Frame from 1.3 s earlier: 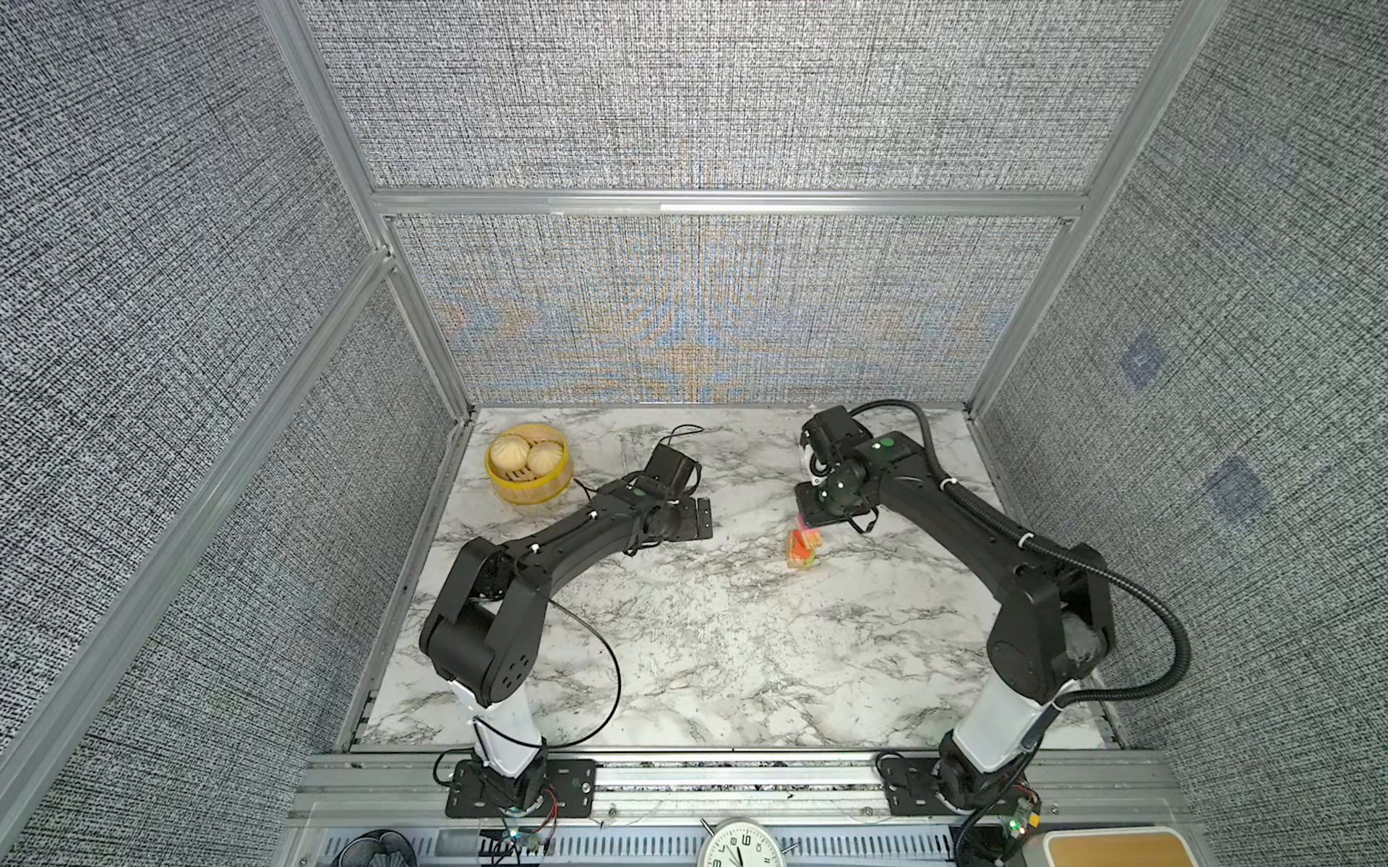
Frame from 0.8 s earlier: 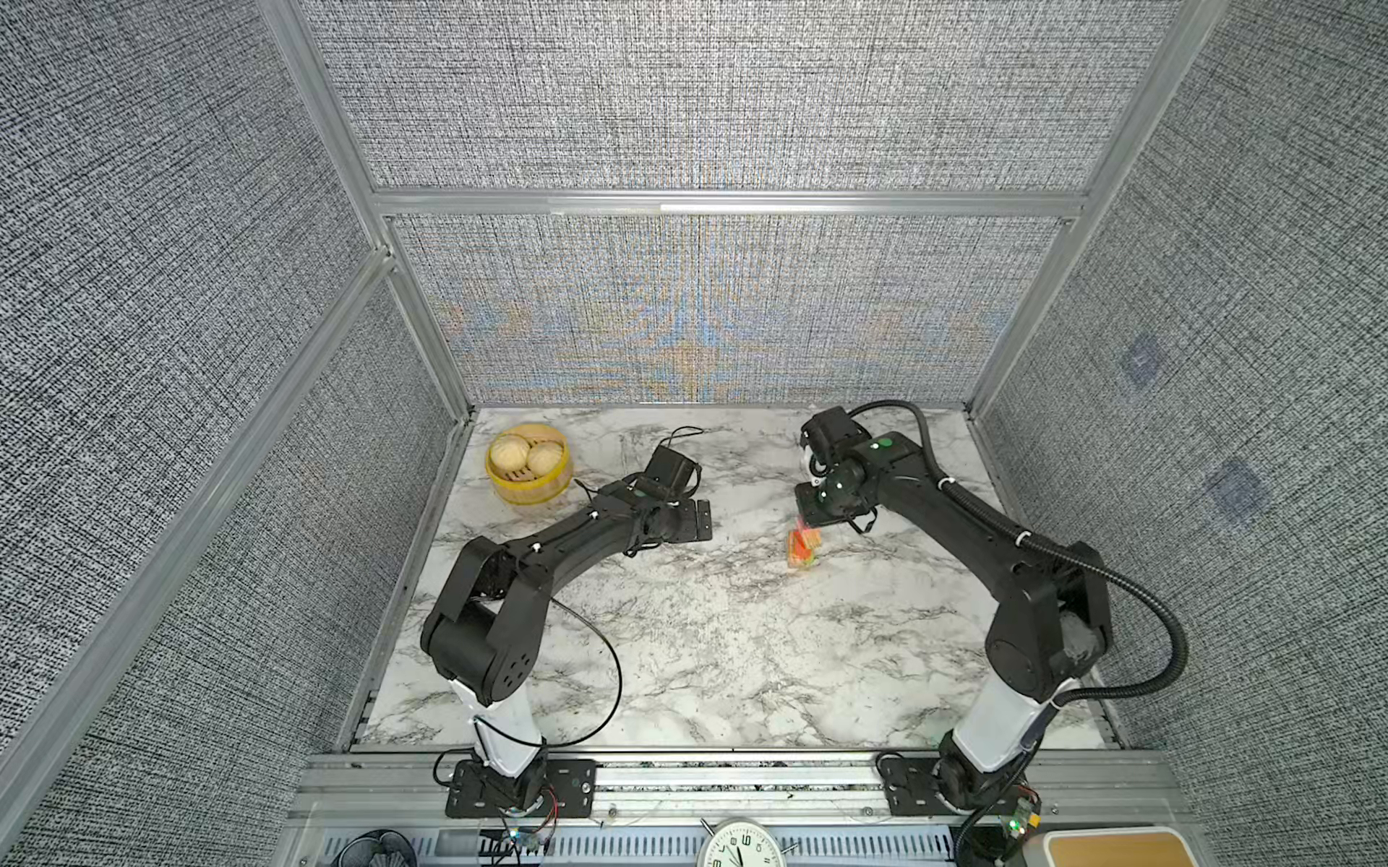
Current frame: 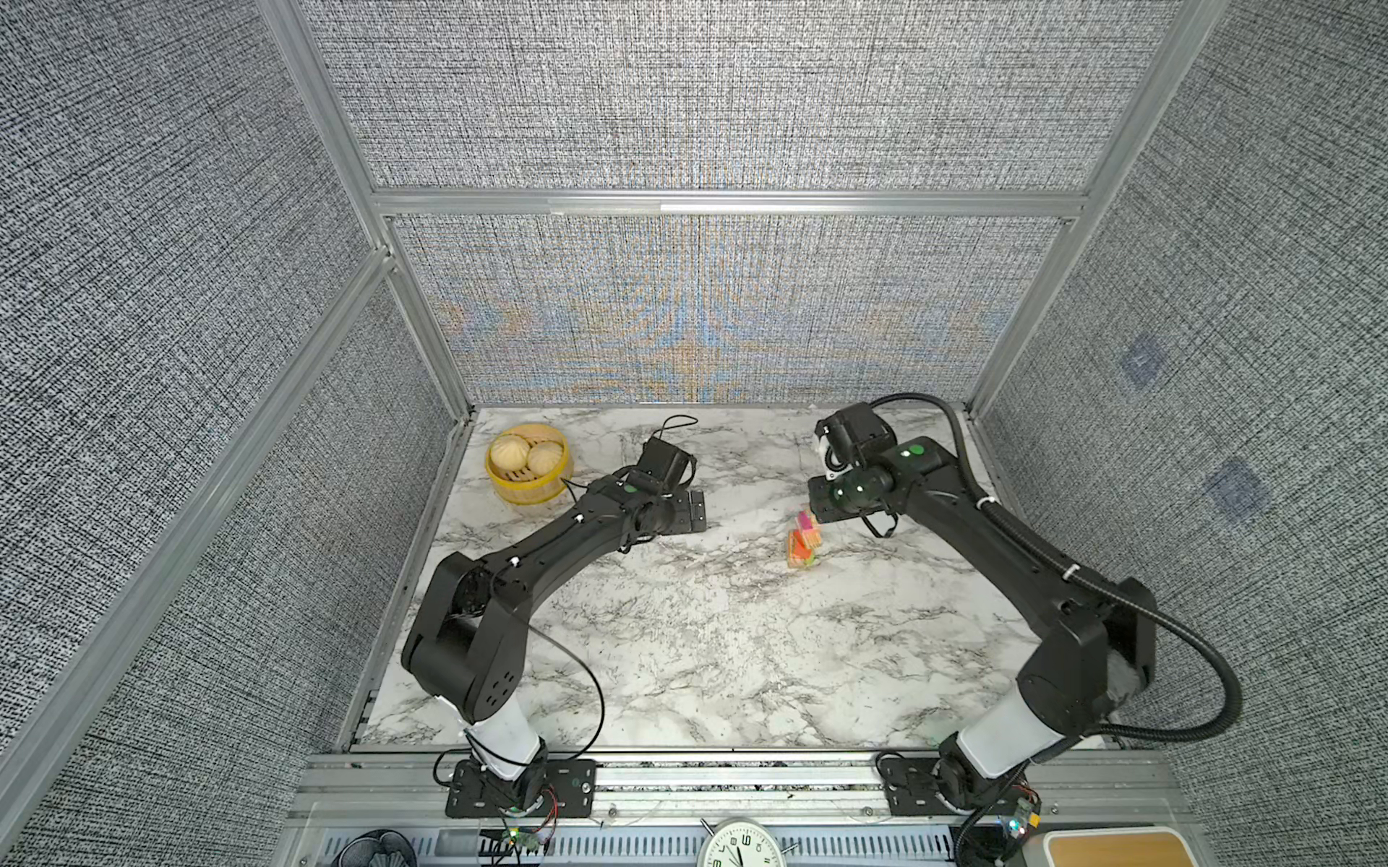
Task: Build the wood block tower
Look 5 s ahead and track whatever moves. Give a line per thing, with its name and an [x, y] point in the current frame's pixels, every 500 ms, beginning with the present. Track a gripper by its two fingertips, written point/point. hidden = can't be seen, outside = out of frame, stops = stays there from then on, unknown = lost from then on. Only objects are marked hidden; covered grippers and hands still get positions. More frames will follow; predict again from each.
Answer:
robot's left gripper: [644, 519]/[697, 514] [569, 514]/[629, 500] [542, 520]/[601, 508] [486, 524]/[543, 509] [478, 540]/[533, 526] [504, 552]/[557, 544] [502, 524]/[557, 518] stops
robot's right gripper: [813, 506]/[835, 502] [853, 518]/[884, 514] [864, 543]/[924, 542] [896, 538]/[955, 543] [887, 529]/[944, 534] [872, 534]/[928, 533] [882, 520]/[936, 524] stops

